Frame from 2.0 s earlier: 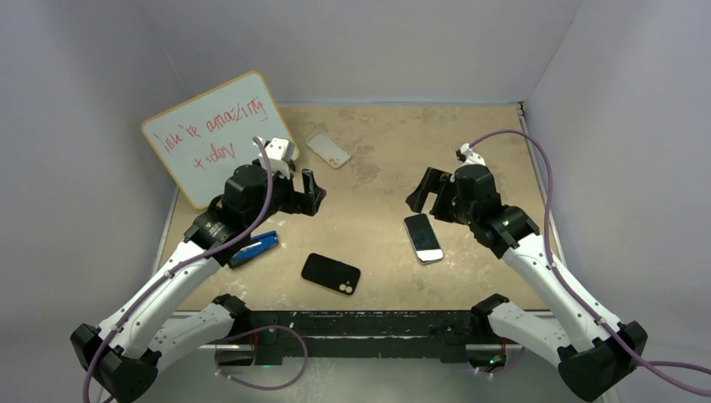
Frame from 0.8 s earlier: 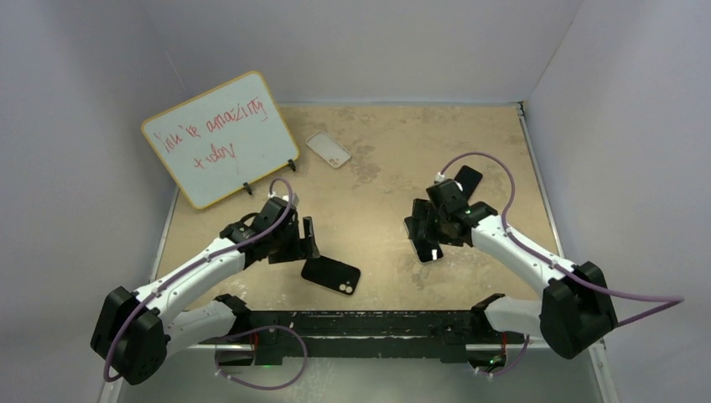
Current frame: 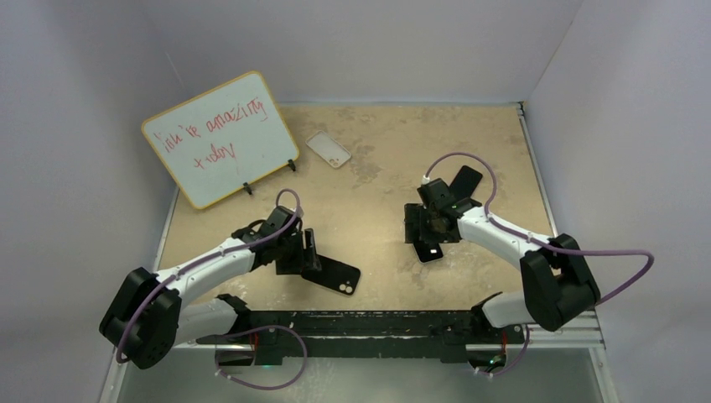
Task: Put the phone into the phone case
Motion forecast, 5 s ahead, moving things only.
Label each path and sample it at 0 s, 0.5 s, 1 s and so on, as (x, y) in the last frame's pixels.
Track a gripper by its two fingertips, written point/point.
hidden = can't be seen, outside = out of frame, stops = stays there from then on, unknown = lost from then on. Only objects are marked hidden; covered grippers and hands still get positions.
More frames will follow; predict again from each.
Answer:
black phone case: (331, 274) (343, 272) (352, 269) (353, 269) stops
silver-edged black phone: (423, 238) (423, 238) (422, 237) (421, 237) (419, 237) (417, 238) (403, 246) (380, 256) (361, 262) stops
robot's left gripper: (301, 271)/(320, 267) (316, 260)/(332, 257) (325, 247)/(342, 244) (321, 260)/(337, 258) (332, 253)/(340, 252) (339, 237)/(340, 237) (321, 230)/(346, 228) (302, 224)/(329, 220) (301, 231)/(325, 224) stops
robot's right gripper: (409, 240)/(439, 240) (409, 243)/(438, 242) (411, 241)/(435, 240) (408, 240)/(435, 238) (408, 238)/(431, 236) (405, 240)/(427, 239) (392, 248)/(414, 246) (369, 258)/(391, 255) (343, 264)/(364, 260) stops

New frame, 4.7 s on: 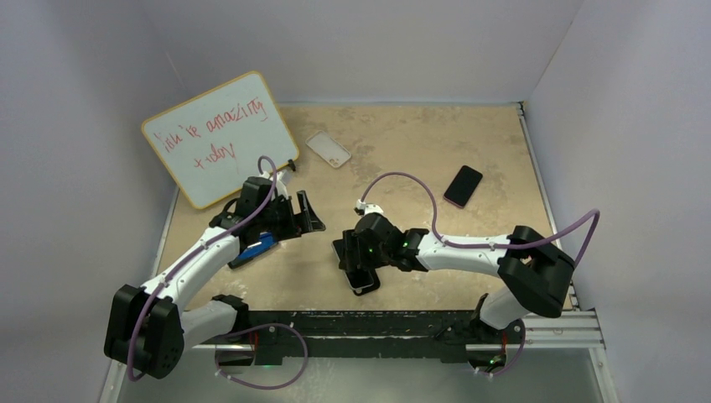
robot's left gripper: (301, 233)/(324, 226) (301, 233)/(323, 227) (302, 234)/(323, 228) (310, 244)/(326, 238) (334, 262)/(345, 258) (342, 264)/(347, 262) (344, 263)/(349, 262) (340, 264)/(349, 262) (346, 275)/(350, 273) (347, 277)/(351, 276) (336, 258)/(346, 255)
robot's right gripper: (342, 265)/(363, 261) (345, 267)/(367, 263) (344, 268)/(369, 263) (352, 266)/(373, 262) (367, 267)/(381, 266) (369, 270)/(376, 270) (370, 269)/(373, 269) (367, 271)/(374, 272) (367, 274)/(373, 275) (368, 275)/(373, 276) (366, 273)/(380, 275)

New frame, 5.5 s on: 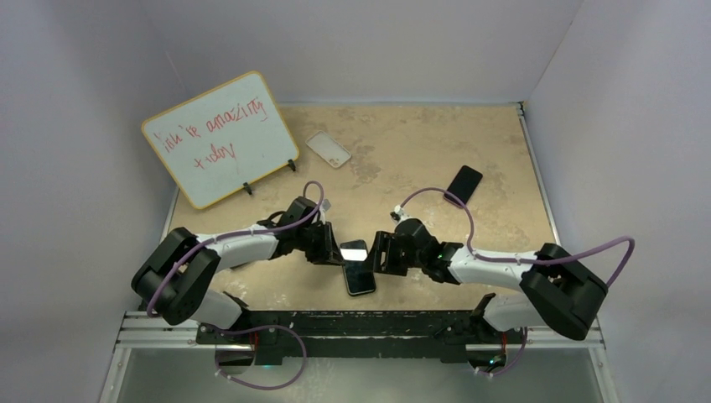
black phone case: (358, 267) (358, 267) (355, 266) (354, 266) (361, 251) (369, 231) (363, 231) (359, 234) (362, 233) (366, 225) (369, 211)
silver-edged black phone: (358, 267) (358, 267) (355, 266) (354, 266) (361, 251) (369, 231) (363, 231) (359, 234) (362, 233) (366, 225) (369, 211)
robot's left gripper: (341, 262)/(344, 261) (343, 265)/(344, 264) (341, 270)/(343, 269) (341, 271)/(343, 270) (338, 244)/(358, 242) (342, 219)/(359, 223) (348, 201)/(358, 212) (352, 202)/(354, 210) (351, 203)/(351, 206) (352, 204)/(353, 205) (350, 220)/(355, 222)
robot's right gripper: (361, 267)/(377, 269) (357, 265)/(370, 269) (353, 260)/(363, 265) (356, 265)/(358, 266) (365, 255)/(365, 255) (376, 233)/(376, 233) (368, 231)/(368, 231) (367, 234)/(367, 234) (371, 234)/(371, 234) (371, 231)/(371, 231) (378, 209)/(378, 209)

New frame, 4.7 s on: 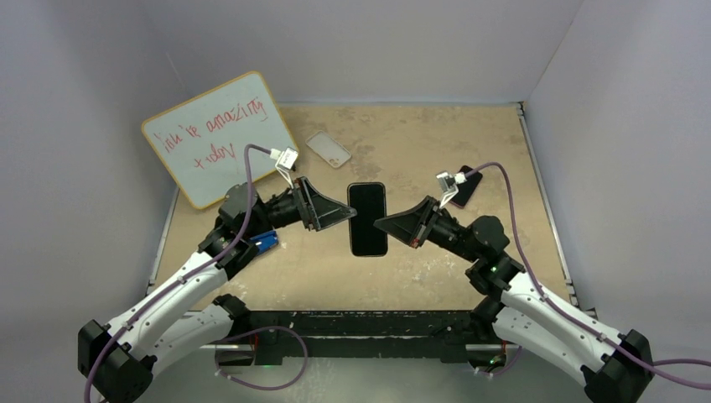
black phone case: (368, 219) (370, 204) (372, 208) (380, 220) (384, 219) (384, 216) (384, 218) (380, 228) (370, 242) (365, 244) (363, 247)
silver-edged black phone: (368, 219) (370, 204) (372, 208) (380, 220) (384, 219) (384, 216) (384, 218) (380, 228) (370, 242) (365, 244) (363, 247)
robot's left gripper: (350, 207)/(355, 210) (359, 225)/(361, 223) (358, 228)/(359, 228) (353, 227)/(359, 225) (360, 235)/(366, 232) (365, 236)/(369, 233) (365, 237)/(366, 236) (345, 232)/(361, 229) (340, 217)/(356, 217) (353, 213)/(356, 213) (341, 220)/(348, 220)
robot's right gripper: (376, 220)/(376, 220) (378, 204)/(378, 204) (379, 209)/(379, 209) (388, 223)/(388, 223) (390, 221)/(390, 221) (390, 219)/(390, 219) (390, 220)/(390, 220) (386, 236)/(387, 236) (374, 244)/(375, 244) (372, 244)/(372, 244) (369, 249)/(370, 249)

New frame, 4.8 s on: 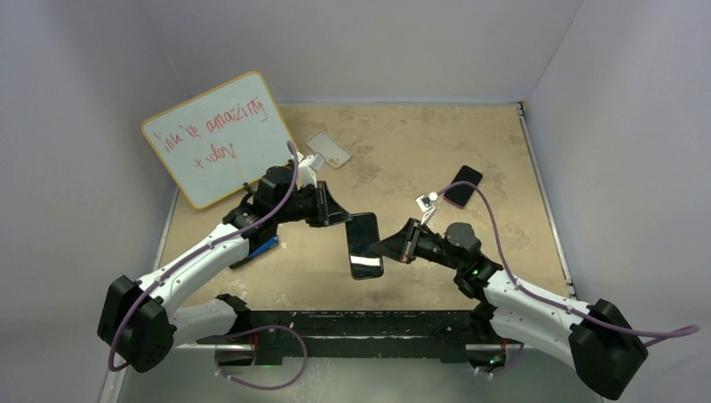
pale translucent phone case: (329, 150) (329, 150) (329, 150) (329, 150) (329, 150) (329, 150) (329, 150) (333, 149) (345, 161) (374, 188) (401, 217)
robot's left gripper: (349, 216)/(351, 216) (318, 213)/(344, 217) (306, 207)/(333, 215) (298, 208)/(327, 216) (269, 195)/(302, 200) (258, 192)/(293, 195) (258, 192)/(292, 195) (258, 192)/(293, 195) (261, 193)/(295, 196) (266, 195)/(300, 200) (271, 196)/(303, 201)
robot's right gripper: (371, 246)/(371, 246) (368, 253)/(369, 253) (365, 246)/(368, 247) (376, 221)/(391, 223) (359, 180)/(374, 179) (344, 157)/(355, 156) (345, 155)/(354, 153) (347, 153)/(351, 152) (361, 167)/(361, 167) (400, 205)/(400, 205) (419, 234)/(419, 234)

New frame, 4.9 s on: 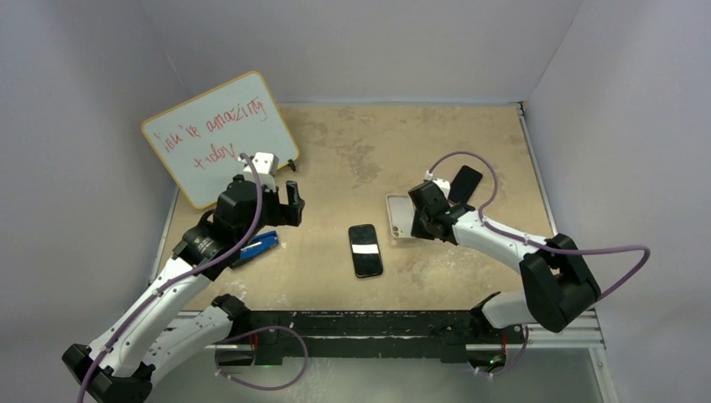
purple-edged black phone: (463, 186) (463, 186) (463, 186) (463, 186) (463, 186) (463, 186) (458, 191) (445, 209) (437, 218) (426, 218) (408, 219)
robot's left gripper: (270, 196)/(303, 201) (272, 196)/(304, 201) (271, 196)/(304, 201) (270, 195)/(303, 200) (270, 195)/(303, 200) (270, 195)/(303, 200) (281, 197)/(313, 203) (311, 207)/(338, 211) (335, 214)/(357, 213) (357, 202)/(375, 200) (358, 199)/(376, 196)
robot's right gripper: (418, 231)/(418, 231) (419, 235)/(430, 237) (431, 205)/(460, 217) (451, 180)/(476, 195) (451, 178)/(475, 193) (454, 180)/(473, 191) (449, 186)/(469, 195) (430, 210)/(451, 216) (426, 219)/(447, 224) (417, 217)/(438, 221) (392, 216)/(412, 218)

